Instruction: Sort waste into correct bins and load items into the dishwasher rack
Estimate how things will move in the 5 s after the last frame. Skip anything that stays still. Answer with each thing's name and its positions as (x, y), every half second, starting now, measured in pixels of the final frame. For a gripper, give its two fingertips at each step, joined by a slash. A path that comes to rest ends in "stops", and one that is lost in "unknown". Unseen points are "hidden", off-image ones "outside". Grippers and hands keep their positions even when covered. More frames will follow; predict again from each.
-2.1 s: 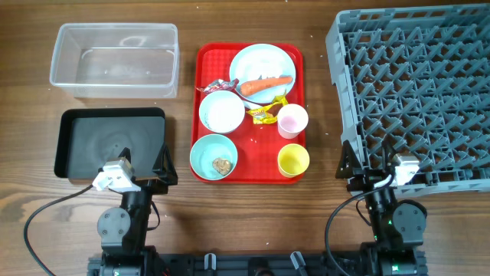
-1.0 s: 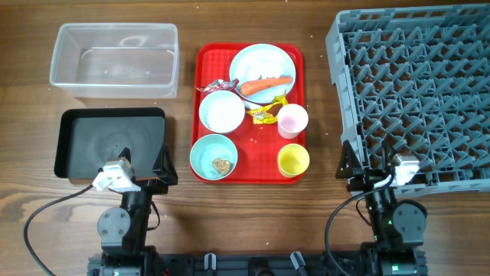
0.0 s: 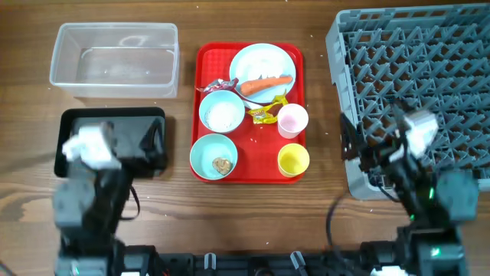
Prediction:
light blue bowl: (221, 112) (221, 112) (221, 112) (175, 119) (129, 126) (109, 136) (116, 126) (115, 125) (129, 113) hidden (206, 93)
red wrapper: (217, 86) (217, 86) (217, 86) (217, 100) (217, 115) (217, 115) (217, 115) (217, 115) (217, 115) hidden (218, 128)
white rice: (222, 114) (222, 114) hidden hidden (127, 133) (103, 153) (109, 156) (113, 153) stops
robot's left gripper: (113, 123)/(157, 121) (204, 107)/(236, 109) (238, 112)/(253, 117) (243, 115)/(243, 115) (154, 106)/(154, 106) (110, 123)/(110, 122) (111, 115)/(111, 115) (110, 113)/(110, 113) (128, 105)/(128, 105) (249, 104)/(249, 104) (229, 98)/(229, 98)
robot's right gripper: (341, 114)/(386, 97) (317, 88)/(351, 78) (322, 87)/(358, 80) (322, 88)/(358, 81) (322, 88)/(358, 81) (322, 90)/(358, 83) stops

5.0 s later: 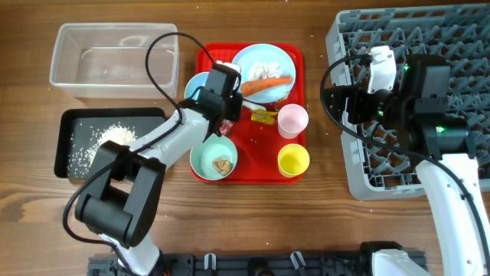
green bowl: (214, 156) (214, 156) (214, 156) (215, 151) (179, 135) (132, 118) (153, 118) (226, 144) (233, 147) (240, 149) (244, 151)
brown food scrap: (222, 166) (222, 166) (222, 166) hidden hidden hidden (132, 140) stops
robot's left gripper: (229, 98)/(229, 98) (213, 103)/(240, 111) (232, 157)/(248, 165) (240, 160)/(241, 160) (186, 115)/(186, 115) (130, 107)/(130, 107) (143, 103)/(143, 103) (255, 155)/(255, 156) (243, 126)/(264, 133) (203, 130)/(220, 130) (213, 131)/(213, 131)

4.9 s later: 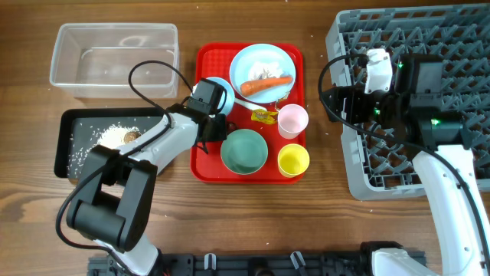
red wrapper: (218, 130) (212, 139) (212, 139) hidden hidden hidden (126, 60) stops
robot's left gripper: (212, 131)/(214, 131) (211, 110)/(211, 110) (204, 136)/(219, 139) (215, 145)/(215, 145) (176, 59)/(176, 59) (130, 54)/(165, 48) (239, 94)/(270, 107) (249, 102)/(279, 113) (260, 103)/(272, 107) (260, 92)/(277, 98) (276, 90)/(296, 103)

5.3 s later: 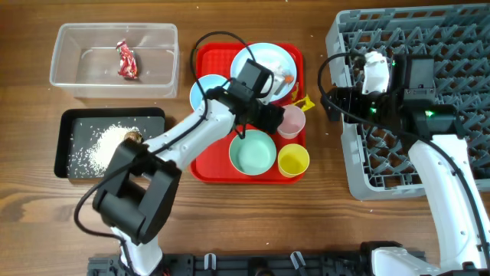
pink cup: (290, 121) (289, 119) (288, 117) (287, 115) (298, 109) (297, 125) (293, 132) (291, 133) (291, 129) (280, 97) (275, 76)
yellow wrapper: (300, 101) (295, 103) (289, 105) (284, 107) (283, 128) (272, 129) (266, 126) stops
robot's left gripper: (262, 107)/(284, 119) (198, 77)/(234, 82) (197, 77)/(236, 83) (198, 79)/(236, 85) (204, 81)/(242, 86) (205, 81)/(242, 86) (207, 81)/(244, 86) (267, 113)/(295, 124) (281, 118)/(282, 118) (276, 90)/(276, 90) (261, 70)/(261, 70)
robot's right gripper: (322, 99)/(354, 98) (299, 113)/(322, 117) (298, 114)/(312, 116) (302, 117)/(302, 117) (312, 102)/(312, 102) (311, 133)/(311, 133) (295, 119)/(319, 123) (358, 95)/(385, 108) (358, 95)/(385, 108) (356, 94)/(386, 106) (298, 87)/(309, 76)

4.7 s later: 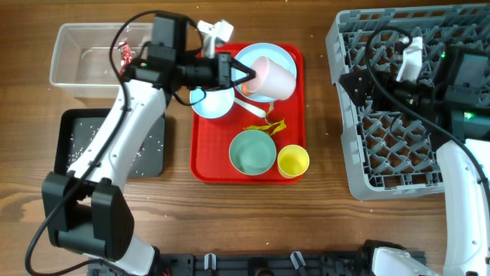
pink cup: (273, 78) (277, 75) (275, 62) (284, 57) (285, 55) (285, 60) (277, 63) (276, 67) (279, 71) stops
robot's left gripper: (256, 75)/(256, 75) (262, 69)/(262, 69) (264, 66)/(264, 66) (266, 67)/(266, 67) (266, 66)/(266, 66) (265, 68)/(265, 68) (261, 67)/(261, 67) (264, 69)/(264, 69) stops
robot's right gripper: (340, 79)/(368, 81) (276, 93)/(282, 79) (272, 80)/(275, 70) (282, 80)/(286, 69) (282, 82)/(292, 75) (322, 61)/(340, 62) (298, 60)/(311, 56) (315, 54)/(327, 47) (292, 78)/(289, 64) (281, 79)/(277, 65) (281, 83)/(276, 70)

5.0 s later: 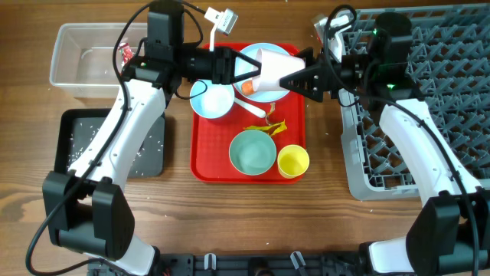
pink cup: (279, 71) (279, 68) (308, 55) (306, 62) (349, 92) (422, 132) (417, 155) (416, 163) (407, 167) (397, 166) (397, 166)
robot's left gripper: (264, 69)/(264, 69) (264, 69)/(265, 69) (264, 69)/(265, 69) (250, 68)/(266, 67) (220, 76)/(249, 70) (203, 83)/(235, 76) (202, 84)/(235, 77) (199, 84)/(233, 77) (199, 84)/(233, 76) (199, 85)/(232, 78) (256, 115)/(283, 130)
robot's right gripper: (281, 83)/(276, 70) (281, 81)/(277, 68) (308, 70)/(304, 58) (307, 64)/(307, 58) (337, 88)/(359, 90) (415, 127)/(440, 142) (409, 147)/(434, 162) (408, 153)/(433, 169) (396, 160)/(419, 175) (390, 142)/(424, 166) (388, 98)/(427, 116)

